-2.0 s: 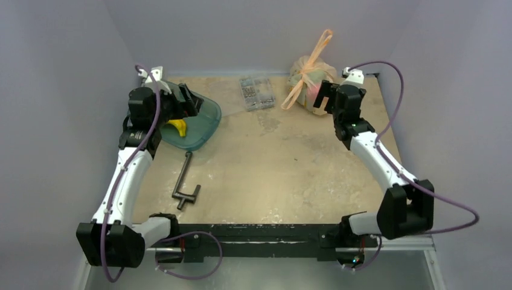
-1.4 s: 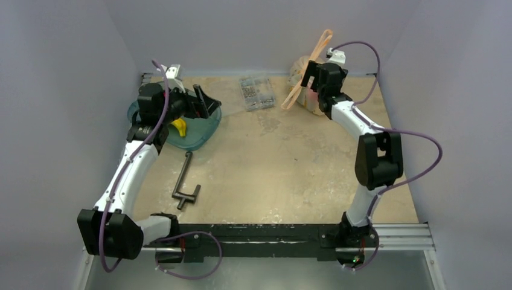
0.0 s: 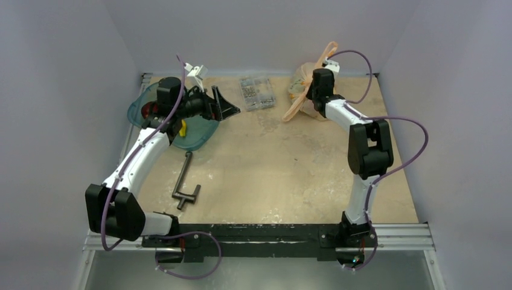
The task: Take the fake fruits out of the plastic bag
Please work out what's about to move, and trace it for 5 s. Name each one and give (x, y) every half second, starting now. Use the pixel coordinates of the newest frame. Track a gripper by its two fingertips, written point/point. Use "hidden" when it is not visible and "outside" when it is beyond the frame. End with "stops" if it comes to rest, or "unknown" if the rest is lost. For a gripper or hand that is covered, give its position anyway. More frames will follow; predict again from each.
translucent peach plastic bag: (314, 91) (305, 114) (290, 142) (288, 153) (289, 155) stops
robot's left gripper: (226, 107)/(239, 110) (236, 114)/(250, 117) (246, 125)/(259, 128) (258, 146)/(273, 152) (262, 153)/(277, 160) (269, 156)/(271, 157) (271, 153)/(272, 154) (272, 154)/(273, 154) (273, 153)/(273, 153) (273, 148)/(273, 149) (265, 140)/(265, 141)
robot's right gripper: (313, 91)/(314, 91) (307, 118)/(308, 118) (283, 153)/(284, 153) (287, 161)/(288, 161) (287, 163)/(288, 163) (288, 163)/(289, 163) (288, 150)/(296, 150) (279, 152)/(292, 151) (282, 154)/(286, 154) (287, 151)/(289, 151) (298, 155)/(301, 155)

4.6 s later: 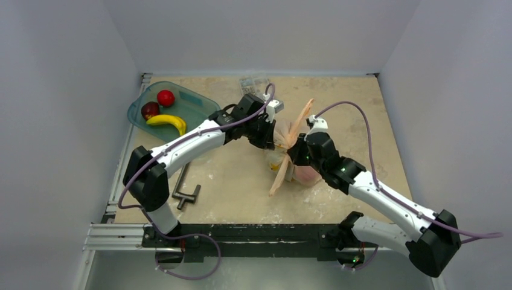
robot's left gripper: (273, 147)/(273, 147) (266, 142)/(270, 144) (274, 155)/(284, 162) (275, 160)/(276, 160) (273, 156)/(274, 157) (265, 147)/(266, 148) (263, 146)/(263, 147) (261, 136)/(274, 145) (259, 141)/(275, 154) (263, 141)/(273, 148) (264, 140)/(265, 140)
robot's right gripper: (290, 151)/(291, 151) (297, 156)/(303, 156) (286, 158)/(289, 157) (286, 164)/(295, 162) (287, 161)/(294, 160) (300, 156)/(301, 157) (313, 160)/(314, 161) (298, 158)/(299, 158) (291, 162)/(292, 161) (290, 163)/(291, 163) (299, 163)/(300, 163)

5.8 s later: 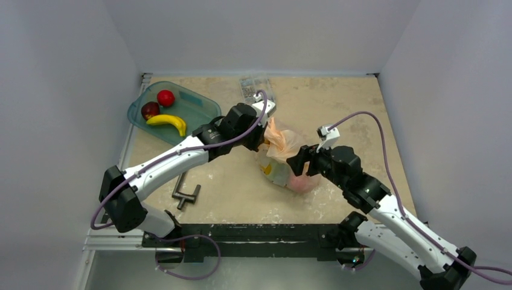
translucent peach plastic bag: (287, 158) (286, 159) (284, 159) (283, 159) (281, 162) (278, 166) stops
robot's left gripper: (263, 140)/(264, 140) (265, 142)/(265, 142) (266, 143)/(267, 143) (261, 140)/(262, 140) (245, 157)/(246, 157) (230, 169)/(242, 170) (231, 145)/(254, 151) (245, 143)/(257, 147) (233, 151)/(234, 151) (235, 162)/(236, 162) (236, 158)/(237, 158)
robot's right gripper: (287, 159)/(303, 154) (265, 162)/(287, 149) (277, 155)/(289, 150) (296, 148)/(297, 148) (294, 152)/(295, 152) (289, 153)/(290, 153) (287, 154)/(288, 153) (288, 154)/(289, 154) (298, 154)/(299, 154) (290, 155)/(304, 152) (268, 156)/(274, 151)

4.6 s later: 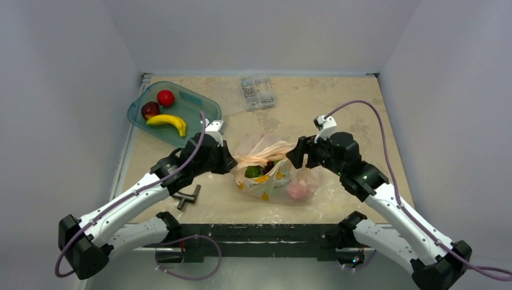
translucent peach plastic bag: (277, 169) (276, 169) (274, 170) (273, 170) (271, 158) (275, 136) (273, 142) (271, 147) (273, 149) (278, 153) (278, 155)
robot's left gripper: (236, 162)/(236, 163) (236, 154)/(237, 154) (235, 151)/(236, 151) (232, 150)/(233, 150) (230, 150)/(231, 150) (237, 118)/(237, 118) (232, 134)/(239, 132) (230, 156)/(252, 162) (253, 138)/(269, 139) (239, 163)/(239, 164) (245, 172)/(246, 172)
robot's right gripper: (286, 154)/(301, 149) (267, 155)/(272, 151) (260, 161)/(279, 147) (283, 148)/(286, 146) (284, 135)/(286, 134) (310, 98)/(311, 99) (306, 132)/(307, 132) (305, 143)/(306, 143) (309, 145)/(309, 145) (325, 156)/(326, 157) (300, 135)/(322, 124)

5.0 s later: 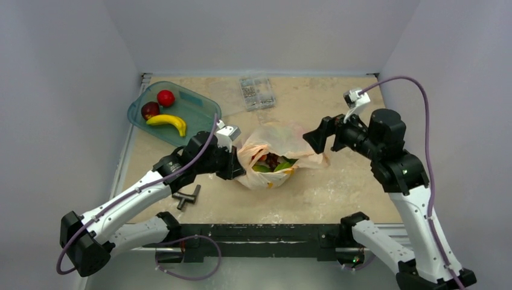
translucent peach plastic bag: (278, 155) (278, 156) (277, 156) (282, 145) (277, 154) (276, 159) (277, 163) stops
round light green fake fruit: hidden hidden hidden (290, 151) (279, 167) (278, 168) (278, 170) (277, 171) (277, 171) (275, 171) (267, 166)
robot's left gripper: (245, 171)/(245, 172) (246, 171)/(246, 171) (245, 171)/(246, 171) (249, 131)/(250, 132) (231, 149)/(240, 151) (242, 175)/(250, 184) (267, 161)/(288, 171) (273, 158)/(290, 166) (277, 163)/(284, 166) (273, 162)/(283, 167) (270, 158)/(280, 163)
robot's right gripper: (302, 135)/(324, 126) (272, 157)/(289, 137) (284, 148)/(295, 137) (320, 116)/(321, 116) (301, 138)/(303, 138) (290, 147)/(291, 147) (294, 149)/(295, 149) (296, 152)/(298, 152) (298, 160)/(299, 160) stops

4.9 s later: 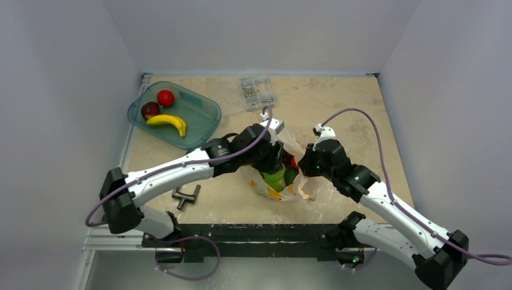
round light green fake fruit: (274, 171) (238, 147) (198, 128) (193, 131) (191, 135) stops
robot's left gripper: (271, 161)/(281, 166) (233, 137)/(243, 141) (189, 121)/(202, 120) (185, 123)/(196, 121) (185, 133)/(196, 130) (179, 134)/(199, 128) (225, 148)/(242, 154) (274, 173)/(289, 187) (285, 170)/(297, 181) (293, 172)/(299, 176) (294, 161)/(301, 164)
robot's right gripper: (299, 163)/(300, 163) (297, 164)/(298, 164) (296, 163)/(298, 163) (295, 163)/(296, 163) (294, 164)/(295, 163) (293, 164)/(294, 164) (293, 167)/(294, 167) (290, 173)/(313, 173) (299, 172)/(322, 176) (311, 174)/(313, 174) (311, 169)/(312, 169)

